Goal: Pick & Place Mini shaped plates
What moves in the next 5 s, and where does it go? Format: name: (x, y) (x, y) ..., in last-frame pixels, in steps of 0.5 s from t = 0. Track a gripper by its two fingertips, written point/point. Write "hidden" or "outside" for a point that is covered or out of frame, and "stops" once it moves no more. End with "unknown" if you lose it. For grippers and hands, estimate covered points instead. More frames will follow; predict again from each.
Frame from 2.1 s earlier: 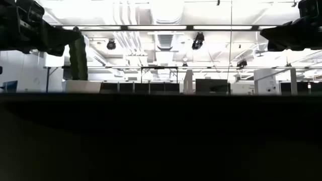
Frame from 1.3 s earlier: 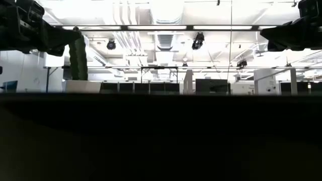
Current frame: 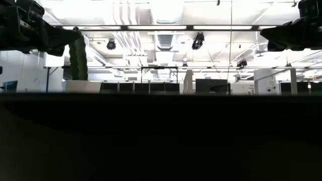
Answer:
robot's left gripper: (80, 38)/(80, 38) (80, 38)/(80, 38) (80, 38)/(80, 38) (80, 36)/(80, 36) (86, 29)/(86, 29) (104, 27)/(104, 27) (115, 17)/(115, 17) stops
robot's right gripper: (261, 33)/(261, 33) (261, 12)/(261, 12) (251, 25)/(251, 25) (255, 41)/(255, 41) (278, 62)/(278, 62) (301, 75)/(302, 76) (310, 94)/(314, 95) (317, 114)/(321, 114) outside (320, 121)/(320, 121) (288, 83)/(288, 83)

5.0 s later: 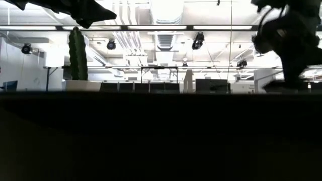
small angular plate: (284, 87) (247, 58) (236, 58) (243, 73) (252, 90) hidden hidden hidden hidden hidden hidden
robot's right gripper: (288, 83)/(288, 83) (248, 52)/(248, 52) (237, 54)/(237, 54) (243, 73)/(243, 73) (250, 89)/(250, 89) (253, 100)/(253, 100) (255, 104)/(255, 104) (255, 105)/(255, 105) stops

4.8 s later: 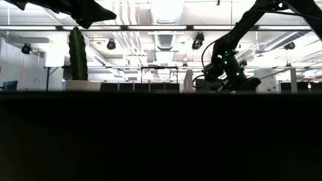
robot's left gripper: (116, 16)/(116, 16) (116, 16)/(116, 16) (116, 16)/(116, 16) (118, 11)/(118, 11) (130, 27)/(130, 27) (130, 35)/(130, 35) (115, 51)/(115, 51) stops
robot's right gripper: (255, 105)/(253, 105) (255, 105)/(254, 105) (247, 94)/(247, 94) (240, 59)/(240, 59) (241, 54)/(241, 54) (240, 61)/(240, 61) (238, 71)/(238, 71) (244, 94)/(244, 94) (242, 102)/(245, 104) (232, 116)/(240, 119) (232, 123)/(234, 124)

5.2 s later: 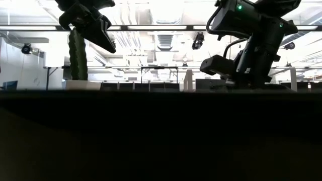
robot's left gripper: (114, 51)/(114, 51) (114, 51)/(114, 51) (114, 51)/(114, 51) (114, 51)/(114, 51) (114, 51)/(114, 51) (114, 51)/(114, 51) (114, 51)/(114, 51) (114, 51)/(114, 51) (117, 50)/(116, 49) (124, 79)/(125, 78) (128, 104)/(130, 103)
robot's right gripper: (230, 121)/(230, 121) (240, 90)/(240, 90) (238, 86)/(238, 86) (233, 97)/(233, 97) (239, 110)/(239, 110) (238, 110)/(238, 110) (236, 109)/(240, 109) (230, 89)/(230, 89) (221, 62)/(221, 62) (219, 52)/(219, 52) (219, 52)/(219, 52)

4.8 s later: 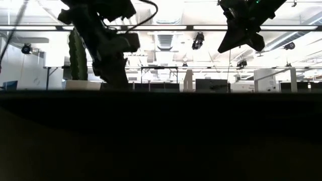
deep faceted mini plate: hidden hidden hidden hidden (179, 68) (184, 56) (189, 44) (189, 42) (190, 39) (191, 36) (192, 36)
robot's left gripper: (128, 96)/(130, 95) (129, 110)/(132, 110) (133, 118)/(133, 118) (144, 97)/(144, 97) (167, 69)/(167, 69) (173, 51)/(173, 51) (177, 43)/(177, 43) (175, 46)/(175, 46) (178, 41)/(178, 41) (180, 38)/(180, 38) (180, 38)/(180, 38)
robot's right gripper: (219, 52)/(219, 52) (219, 52)/(219, 52) (219, 52)/(219, 52) (219, 52)/(219, 52) (211, 37)/(211, 37) (209, 32)/(210, 34) (199, 32)/(200, 35) (199, 28)/(201, 30) (200, 29)/(201, 31) (201, 31)/(202, 32) (202, 31)/(202, 31)

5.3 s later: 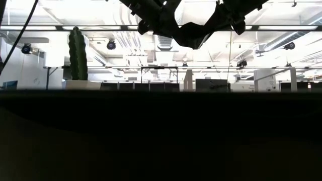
deep faceted mini plate: (192, 36) (196, 40) (201, 46) (213, 55) (218, 77) (221, 92) hidden hidden hidden hidden hidden
robot's left gripper: (179, 38)/(181, 37) (174, 31)/(177, 29) (164, 18)/(167, 16) (156, 12)/(159, 10) (156, 12)/(159, 10) (156, 12)/(159, 10) (156, 12)/(159, 10) (156, 13)/(159, 11) (155, 14)/(158, 12) (134, 32)/(136, 30) (80, 56)/(83, 55)
robot's right gripper: (202, 31)/(202, 32) (205, 37)/(205, 37) (210, 46)/(210, 46) (225, 51)/(225, 51) (227, 75)/(227, 75) (218, 96)/(218, 96) (216, 106)/(216, 106) (214, 108)/(216, 109) (208, 93)/(214, 95) (207, 59)/(209, 60) (206, 46)/(206, 46)

